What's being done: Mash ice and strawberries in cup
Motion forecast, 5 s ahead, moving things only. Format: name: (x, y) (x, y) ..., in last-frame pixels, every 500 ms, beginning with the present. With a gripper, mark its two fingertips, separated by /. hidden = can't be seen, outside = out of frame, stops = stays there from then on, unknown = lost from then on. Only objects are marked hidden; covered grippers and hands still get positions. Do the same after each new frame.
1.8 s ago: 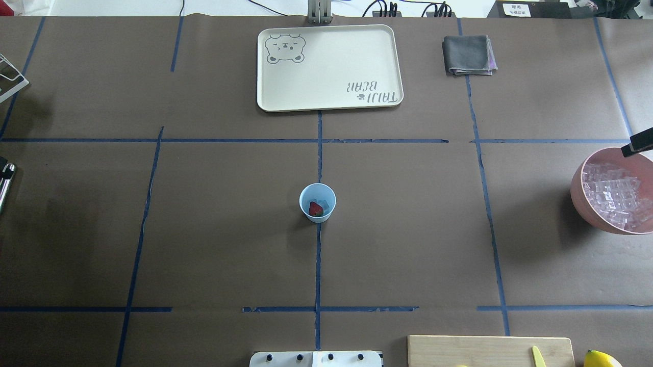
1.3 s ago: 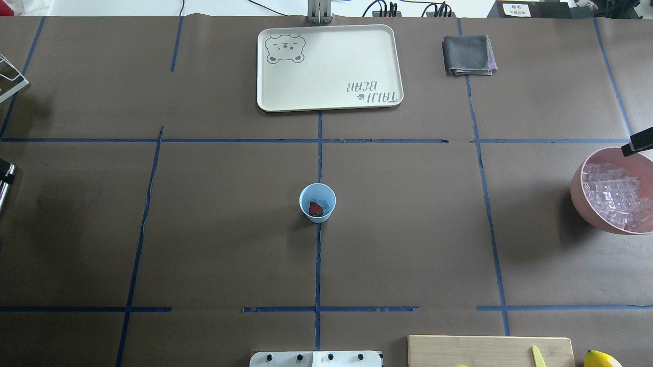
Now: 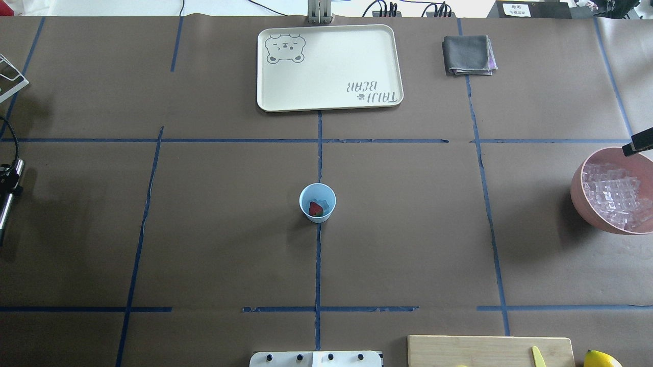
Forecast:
steel muddler with black tip: (7, 202) (53, 174) (151, 166) (256, 161) (298, 156) (310, 156) (318, 167) (321, 175) (322, 177) (329, 173) (324, 157)
robot's left gripper: (14, 196)/(25, 196) (56, 165)/(65, 165) (148, 145)/(158, 147) (257, 149)/(267, 155) (306, 144)/(317, 151) (312, 140)/(322, 148) (321, 156)/(331, 164) (323, 162)/(333, 170) (323, 164)/(333, 172) (329, 163)/(339, 171) (333, 140)/(344, 150)

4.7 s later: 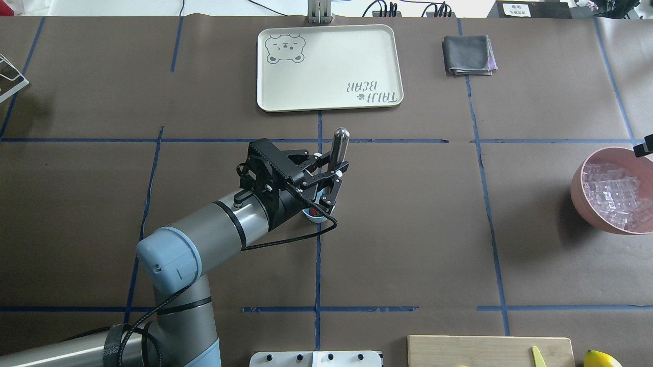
steel muddler with black tip: (334, 170) (314, 145) (271, 123) (153, 123) (27, 163) hidden (2, 171) (2, 175) (2, 179) (3, 191) (3, 196)
robot's left gripper: (336, 154)/(346, 163) (327, 131)/(338, 140) (278, 113)/(289, 120) (160, 107)/(171, 114) (28, 157)/(40, 161) outside outside/(5, 201) outside/(10, 199) outside/(9, 201) (1, 206)/(14, 208) outside/(23, 207)
robot's right gripper: (637, 152)/outside (638, 154)/outside (640, 155)/outside (641, 155)/outside (643, 158)/outside (646, 162)/outside stops

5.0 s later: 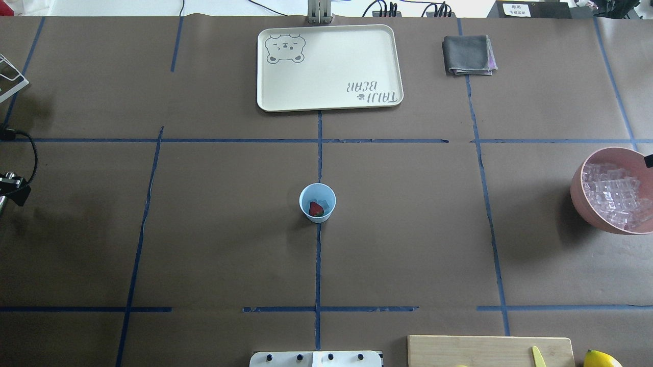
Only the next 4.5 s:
robot's left gripper: outside/(24, 207) outside/(29, 187) outside outside outside outside outside outside outside outside
robot's right gripper: (648, 162)/outside outside outside outside outside outside outside outside outside outside

